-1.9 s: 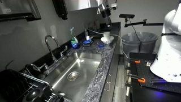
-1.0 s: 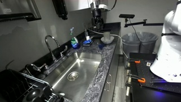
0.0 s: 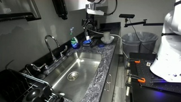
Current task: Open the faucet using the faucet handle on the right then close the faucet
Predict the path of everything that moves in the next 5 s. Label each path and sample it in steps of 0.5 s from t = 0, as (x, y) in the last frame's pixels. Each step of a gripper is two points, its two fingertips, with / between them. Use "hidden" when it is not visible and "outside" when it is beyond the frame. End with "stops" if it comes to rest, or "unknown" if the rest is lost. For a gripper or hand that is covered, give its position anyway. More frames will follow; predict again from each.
gripper: (93, 31)/(85, 31) (91, 32)/(82, 32) (84, 35)/(76, 34) (84, 35)/(76, 35) (82, 38)/(74, 37) (77, 39)/(69, 38) (74, 41)/(66, 41) (72, 45)/(64, 45) (70, 47)/(64, 47) (67, 47)/(65, 47) (68, 47)/(65, 47)

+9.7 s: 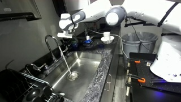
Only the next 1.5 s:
gripper: (68, 47)/(66, 47) (68, 45)/(65, 45) (67, 39)/(65, 38) (67, 39)/(65, 39)

